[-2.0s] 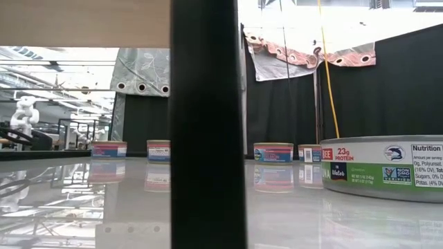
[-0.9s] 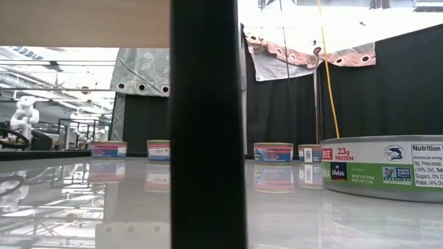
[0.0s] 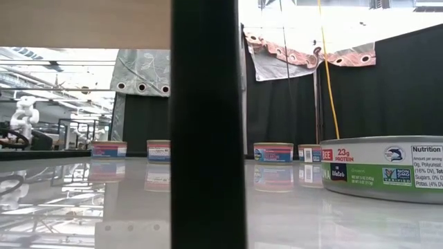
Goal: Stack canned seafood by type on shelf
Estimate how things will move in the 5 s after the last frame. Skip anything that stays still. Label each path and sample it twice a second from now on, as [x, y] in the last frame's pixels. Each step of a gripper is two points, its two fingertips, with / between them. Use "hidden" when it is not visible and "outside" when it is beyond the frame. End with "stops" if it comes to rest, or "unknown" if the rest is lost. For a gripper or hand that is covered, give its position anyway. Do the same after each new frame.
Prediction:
right gripper: outside outside outside outside outside outside [305, 72]/[302, 71] [333, 64]/[330, 62] [307, 76]/[305, 74] [268, 79]/[262, 74] [267, 81]/[258, 75]

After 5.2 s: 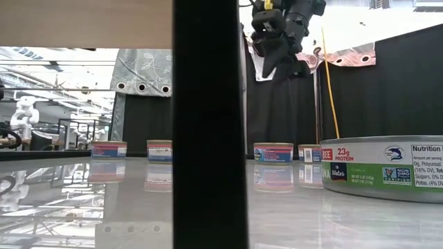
left gripper: outside outside [148, 80]/[156, 73] [149, 80]/[158, 74] [151, 81]/[160, 74] [152, 81]/[161, 74] [152, 81]/[161, 74] [152, 81]/[161, 75] [153, 81]/[162, 75] [156, 79]/[166, 73] [157, 76]/[167, 69]
right gripper: [273, 83]/[264, 77] [297, 109]/[290, 104] [320, 134]/[316, 131] [322, 138]/[318, 135] [323, 141]/[319, 138] [325, 146]/[321, 143] [327, 150]/[323, 147] [328, 153]/[324, 151] [328, 137]/[324, 134] [323, 110]/[315, 106] [321, 122]/[307, 119]

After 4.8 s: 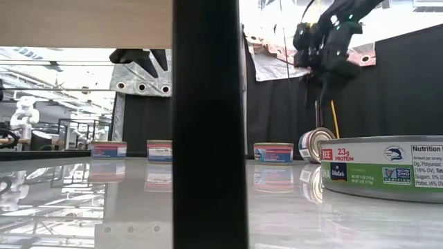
right gripper: [322, 112]/[308, 109] [320, 138]/[305, 133] outside outside outside outside outside outside outside outside outside

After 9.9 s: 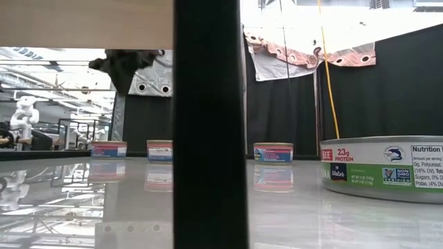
pink and blue salmon can: [273, 154] [273, 154] [273, 154] [273, 154] [273, 154] [273, 154] [272, 154] [269, 154] [267, 154] [263, 154] [263, 154]
left gripper: [123, 98]/[126, 96] [119, 123]/[124, 122] [114, 134]/[118, 132] [107, 143]/[110, 142] [107, 142]/[110, 140] [101, 146]/[109, 142] [101, 147]/[109, 142] [99, 147]/[106, 142] [97, 147]/[104, 142] [98, 147]/[108, 141] [104, 148]/[107, 142]
right gripper: outside [280, 18]/[278, 17] [278, 47]/[275, 45] [277, 58]/[274, 55] [294, 92]/[291, 89] [302, 126]/[299, 124] [290, 133]/[287, 130] [285, 145]/[282, 142] [283, 143]/[279, 141] [278, 157]/[276, 153] [276, 144]/[273, 140]

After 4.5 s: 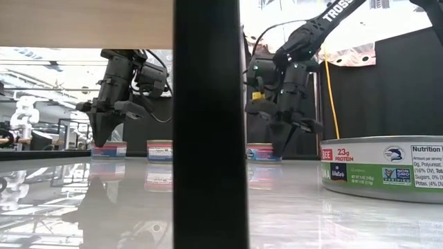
pink and blue salmon can: [263, 154] [263, 154] [264, 154] [264, 154] [269, 148] [271, 145] [271, 145] [271, 145] [271, 145] stops
left gripper: [98, 147]/[108, 141] [104, 148]/[107, 142] [109, 148]/[107, 143] [112, 149]/[108, 143] [112, 149]/[108, 143] [112, 149]/[108, 143] [118, 129]/[118, 124] [123, 104]/[127, 101] [127, 103]/[129, 100] [152, 102]/[156, 99] [159, 103]/[163, 99]
right gripper: [278, 157]/[276, 153] [276, 144]/[273, 140] [273, 131]/[270, 128] [276, 133]/[273, 130] [279, 147]/[276, 144] [284, 140]/[281, 137] [280, 115]/[275, 113] [274, 123]/[265, 121] [274, 138]/[263, 135] [268, 133]/[258, 132] [265, 135]/[257, 133]

